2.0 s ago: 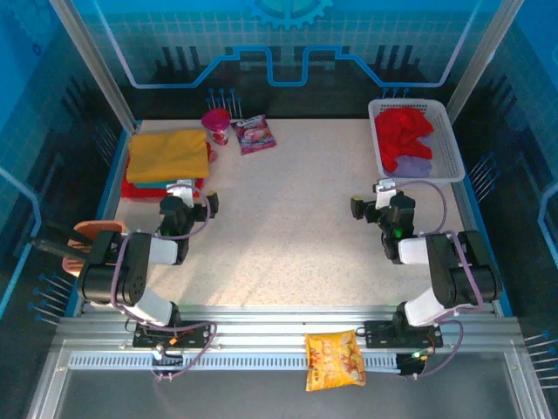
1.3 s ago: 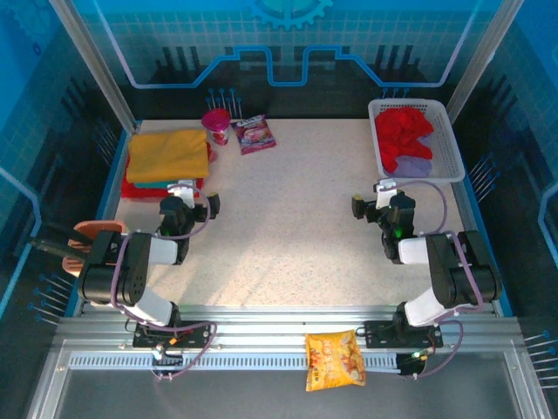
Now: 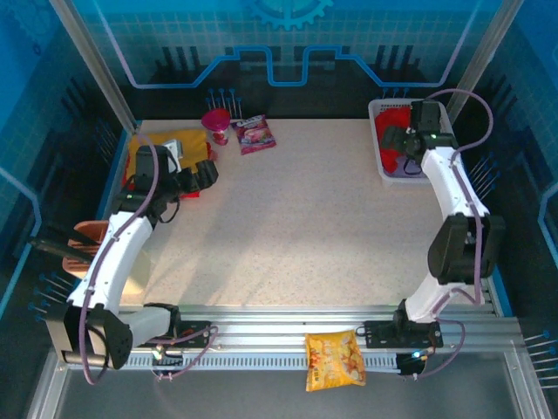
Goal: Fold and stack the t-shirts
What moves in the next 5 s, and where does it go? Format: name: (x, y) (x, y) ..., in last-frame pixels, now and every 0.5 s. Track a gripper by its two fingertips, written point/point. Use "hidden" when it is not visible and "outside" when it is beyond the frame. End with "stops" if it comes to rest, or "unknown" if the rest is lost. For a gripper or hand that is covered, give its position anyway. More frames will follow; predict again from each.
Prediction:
red t-shirt: (402, 136) (402, 136) (402, 136) (401, 133) (374, 135) (304, 162) (265, 193) (279, 209) (289, 219) (289, 218) (284, 212)
robot's left gripper: (184, 179)/(212, 170) (190, 188)/(217, 181) (190, 185)/(217, 178) (191, 185)/(218, 179) (199, 185)/(220, 178) (204, 184)/(224, 177) (203, 189)/(224, 181) (213, 220)/(225, 213) (231, 253)/(243, 247) (235, 250)/(240, 249) (220, 199)/(220, 199)
robot's right gripper: (389, 140)/(419, 149) (383, 143)/(402, 152) (393, 150)/(399, 154) (404, 129)/(404, 129) (362, 88)/(363, 88) (304, 71)/(304, 70) (343, 158)/(344, 159) (321, 205)/(348, 205) (282, 266)/(301, 251) (283, 254)/(286, 252) (328, 204)/(329, 204)

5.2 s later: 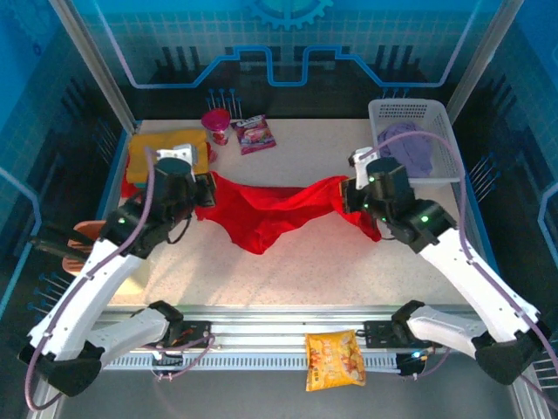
red t-shirt: (281, 209) (282, 197) (283, 186) (284, 169) (286, 141) (294, 106) (297, 173) (298, 204) (298, 211) (298, 216) (297, 216)
robot's left gripper: (208, 179)/(209, 179) (173, 124)/(174, 124) (169, 108)/(169, 108) (181, 88)/(181, 88) (211, 28)/(211, 28) (241, 60)/(241, 60) (226, 207)/(226, 207) (222, 236)/(231, 241) (192, 230)/(218, 232) (204, 253)/(220, 249) (212, 251)/(222, 246)
robot's right gripper: (344, 184)/(345, 184) (379, 152)/(380, 152) (390, 139)/(391, 138) (377, 118)/(378, 118) (366, 66)/(367, 66) (381, 100)/(382, 100) (355, 223)/(355, 223) (357, 263)/(374, 264) (366, 268)/(385, 279) (359, 277)/(371, 285) (355, 271)/(360, 275)

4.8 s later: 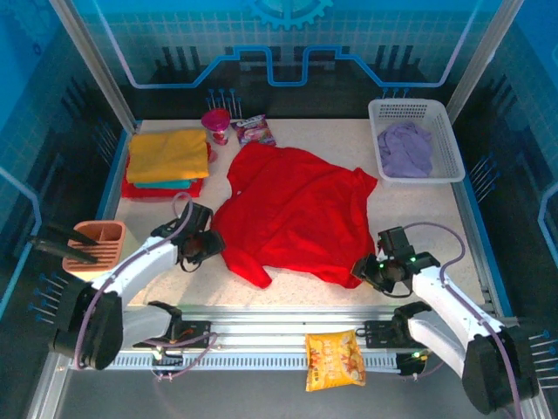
red t-shirt: (297, 216) (296, 216) (300, 201) (297, 210) (294, 218) (292, 225) (291, 226) (288, 230) stops
robot's left gripper: (205, 253)/(219, 246) (215, 243)/(216, 243) (203, 216)/(203, 216) (209, 237)/(209, 237) (205, 237)/(223, 233) (202, 236)/(224, 231) (217, 255)/(218, 255) (205, 269)/(218, 265) (210, 213)/(230, 208) (219, 187)/(235, 183) (216, 175)/(232, 170)
robot's right gripper: (355, 273)/(364, 280) (362, 264)/(362, 264) (398, 234)/(398, 234) (389, 249)/(390, 250) (375, 239)/(399, 253) (354, 229)/(379, 237) (360, 241)/(387, 250) (368, 221)/(393, 230) (347, 184)/(367, 186) (341, 178)/(355, 178) (354, 179)/(355, 179)

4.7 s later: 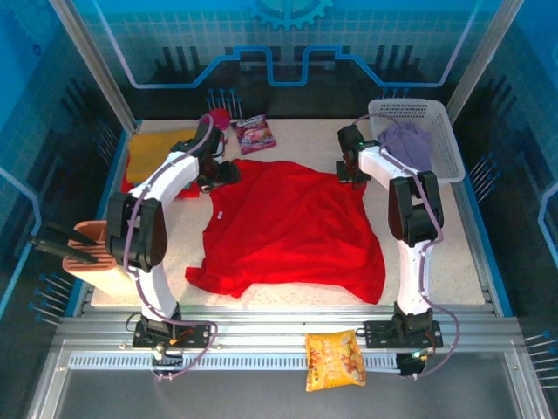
red t-shirt: (287, 231) (287, 231) (288, 230) (289, 233) (290, 236) (290, 238) (290, 239) (290, 239) (290, 241) stops
robot's left gripper: (219, 185)/(235, 181) (219, 163)/(234, 159) (227, 171)/(243, 167) (236, 166)/(237, 166) (222, 165)/(222, 164) (208, 213)/(225, 209) (230, 179)/(241, 176) (230, 200)/(244, 199) (231, 203)/(231, 203) (207, 230)/(230, 228) (229, 195)/(241, 191)
robot's right gripper: (349, 179)/(352, 179) (367, 174)/(368, 174) (362, 169)/(363, 169) (361, 169)/(362, 169) (371, 173)/(372, 173) (386, 207)/(387, 208) (382, 207)/(382, 207) stops

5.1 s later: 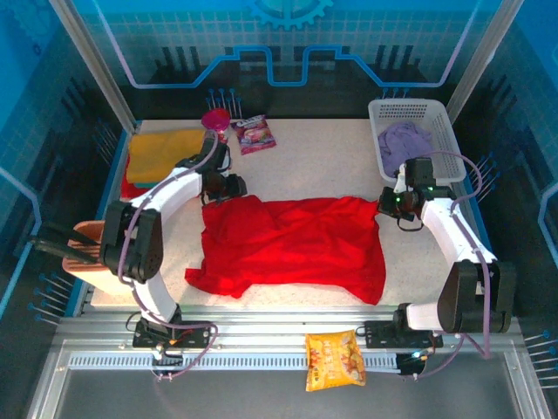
robot's left gripper: (231, 196)/(242, 193) (228, 200)/(238, 198) (236, 202)/(240, 201) (244, 205)/(244, 205) (234, 244)/(258, 250) (231, 246)/(247, 241) (240, 266)/(255, 254) (252, 257)/(261, 243) (245, 255)/(250, 244) (250, 254)/(254, 242) (248, 231)/(249, 230)
robot's right gripper: (381, 207)/(381, 207) (379, 207)/(380, 207) (379, 207)/(380, 207) (379, 207)/(380, 207) (380, 207)/(380, 207) (379, 207)/(380, 207) (376, 211)/(390, 216) stops

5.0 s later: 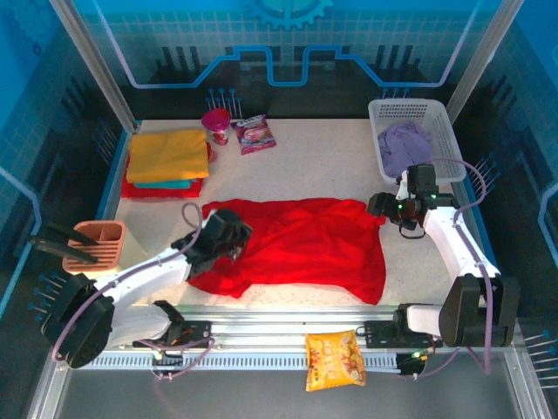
robot's left gripper: (248, 232)/(248, 232) (274, 239)/(282, 240) (257, 248)/(272, 249) (278, 249)/(290, 251) (276, 246)/(287, 250) (280, 253)/(285, 255) (271, 230)/(272, 230) (232, 200)/(232, 200) (212, 186)/(212, 187) (190, 167)/(191, 167) (174, 164)/(175, 164)
robot's right gripper: (372, 209)/(394, 218) (370, 207)/(392, 216) (370, 205)/(391, 214) (369, 204)/(389, 212) (368, 205)/(389, 213) (368, 205)/(389, 213) (371, 209)/(390, 217) (363, 221)/(374, 224) (367, 223)/(368, 223) (387, 203)/(387, 203) (389, 203)/(389, 203)

